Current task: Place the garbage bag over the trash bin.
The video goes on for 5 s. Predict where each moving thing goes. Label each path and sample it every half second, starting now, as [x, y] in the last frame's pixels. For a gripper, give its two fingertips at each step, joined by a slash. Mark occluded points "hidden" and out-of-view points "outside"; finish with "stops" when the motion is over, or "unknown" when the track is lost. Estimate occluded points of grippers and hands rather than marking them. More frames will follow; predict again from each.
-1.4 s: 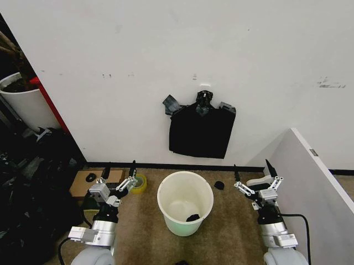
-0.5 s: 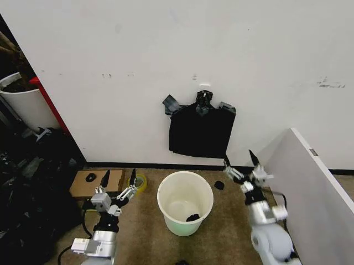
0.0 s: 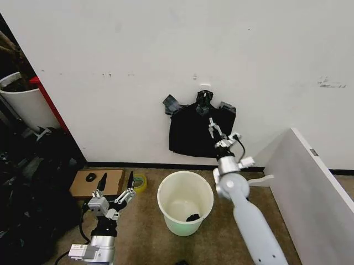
black garbage bag: [200, 128] [200, 128] [200, 128] [200, 128] [200, 127] [198, 129] [195, 134] [197, 139] [196, 144] [201, 144] [207, 142]
robot's right gripper: [218, 122]/[211, 113] [207, 117]/[202, 107] [204, 113]/[198, 105] [204, 108]/[202, 106] [204, 110]/[204, 110] [198, 139]/[198, 139] [194, 166]/[194, 166] [189, 187]/[189, 187] [186, 200]/[186, 200] [192, 186]/[189, 189] [217, 186]/[201, 186]

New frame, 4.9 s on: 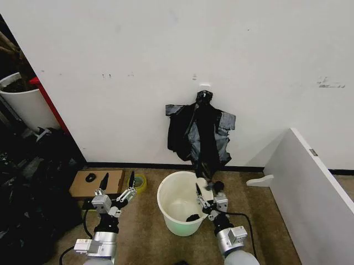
black garbage bag: [207, 142] [207, 142] [206, 142] [206, 142] [206, 140] [204, 137] [202, 137] [200, 137] [199, 137] [194, 144] [186, 156]
robot's left gripper: [108, 174]/[132, 172] [110, 174]/[134, 173] [108, 175]/[131, 174] [111, 176]/[134, 174] [110, 176]/[133, 174] [130, 155]/[150, 161] [155, 136]/[172, 144] [171, 138]/[186, 150] [181, 139]/[186, 145] [177, 141]/[177, 141] [172, 171]/[172, 171]
robot's right gripper: [210, 183]/[197, 185] [230, 174]/[207, 174] [231, 150]/[210, 153] [233, 151]/[218, 153] [227, 152]/[224, 153] [210, 146]/[210, 147] [207, 147]/[207, 147] [205, 146]/[205, 147] [206, 147]/[205, 147] [207, 151]/[207, 151] [202, 175]/[202, 175]

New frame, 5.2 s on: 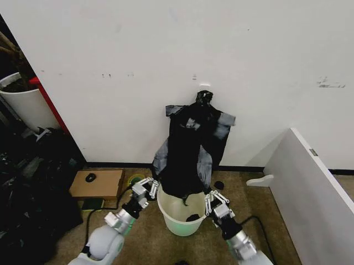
black garbage bag: [183, 161] [181, 160] [178, 160] [183, 172] [182, 179] [182, 183] [183, 188] [183, 193] [184, 197] [180, 202] [180, 205]
robot's left gripper: [164, 168]/[164, 169] [148, 160]/[148, 160] [149, 156]/[149, 156] [162, 170]/[163, 170] [161, 180]/[161, 180] [162, 184]/[162, 184] [162, 196]/[162, 196] [161, 195]/[161, 195] [155, 200]/[155, 200] [150, 212]/[150, 212] [148, 209]/[148, 209]
robot's right gripper: [201, 179]/[201, 180] [205, 196]/[205, 196] [206, 175]/[206, 175] [202, 171]/[202, 171] [195, 183]/[195, 183] [194, 186]/[194, 186] [200, 192]/[200, 192] [203, 194]/[203, 194] [216, 212]/[216, 212] [216, 222]/[216, 222] [216, 214]/[216, 214]

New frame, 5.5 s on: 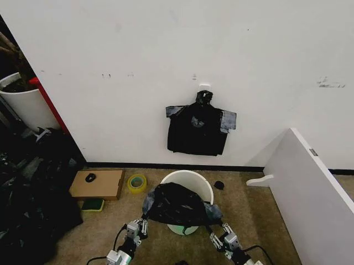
robot's left gripper: [150, 208]/[150, 209] [145, 214]/[151, 216] [145, 213]/[159, 226] [134, 209]/[145, 227] [139, 202]/[151, 218] [142, 199]/[154, 215] [143, 197]/[156, 213] [145, 197]/[158, 213] [147, 199]/[158, 217] [145, 202]/[154, 222] [135, 198]/[144, 217]
robot's right gripper: [213, 216]/[206, 221] [221, 224]/[208, 241] [219, 222]/[205, 241] [214, 220]/[199, 240] [207, 212]/[193, 234] [192, 200]/[176, 222] [174, 196]/[162, 219] [176, 192]/[164, 212] [175, 197]/[163, 217] stops

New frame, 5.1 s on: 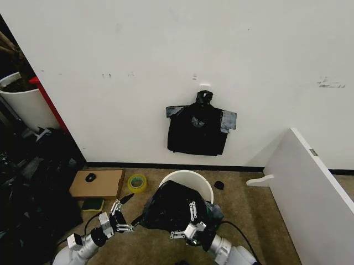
black garbage bag: [180, 209] [180, 209] [180, 209] [180, 209] [181, 209] [176, 210] [180, 200] stops
white plastic trash bin: [185, 202] [185, 202] [185, 202] [186, 202] [187, 202] [189, 204] [196, 202] [198, 203] stops
robot's left gripper: [133, 195]/[144, 213] [120, 178]/[136, 191] [112, 180]/[129, 191] [114, 180]/[131, 191] [112, 181]/[129, 192] [113, 181]/[130, 192] [113, 180]/[130, 192] [113, 179]/[131, 191] [114, 180]/[131, 192] [116, 180]/[133, 192] [118, 181]/[135, 193]
robot's right gripper: [176, 198]/[162, 219] [207, 150]/[188, 159] [201, 159]/[189, 168] [206, 171]/[196, 181] [201, 178]/[197, 182] [209, 192]/[209, 192] [220, 203]/[219, 203] [224, 212]/[223, 212] [231, 209]/[221, 202] [210, 181]/[191, 181] [205, 185]/[192, 186]

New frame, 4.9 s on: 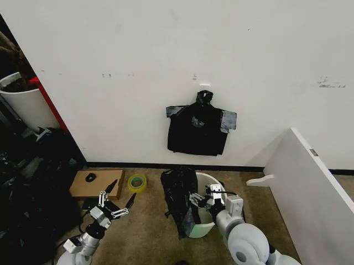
black garbage bag: [181, 200] [184, 200] [188, 199] [187, 200] [185, 202] [185, 203] [185, 204] [185, 205] [183, 203] [178, 196] [182, 196]
white plastic trash bin: [199, 204] [198, 204] [197, 204] [198, 204] [198, 204] [198, 204] [198, 204] [197, 205] [192, 205] [183, 203] [184, 209]
robot's left gripper: [117, 181]/[134, 193] [120, 181]/[137, 193] [128, 183]/[145, 196] [143, 182]/[159, 191] [149, 184]/[165, 190] [170, 199]/[187, 201] [165, 204]/[184, 202] [168, 205]/[184, 203] [169, 200]/[174, 199] [157, 190]/[157, 190] [162, 190]/[162, 190]
robot's right gripper: [205, 186]/[190, 188] [202, 185]/[197, 185] [208, 184]/[208, 184] [202, 189]/[202, 189] [195, 189]/[195, 189] [199, 190]/[199, 190] [199, 189]/[199, 189] [199, 190]/[199, 190] [200, 189]/[200, 189] [203, 184]/[203, 184] [212, 179]/[212, 179]

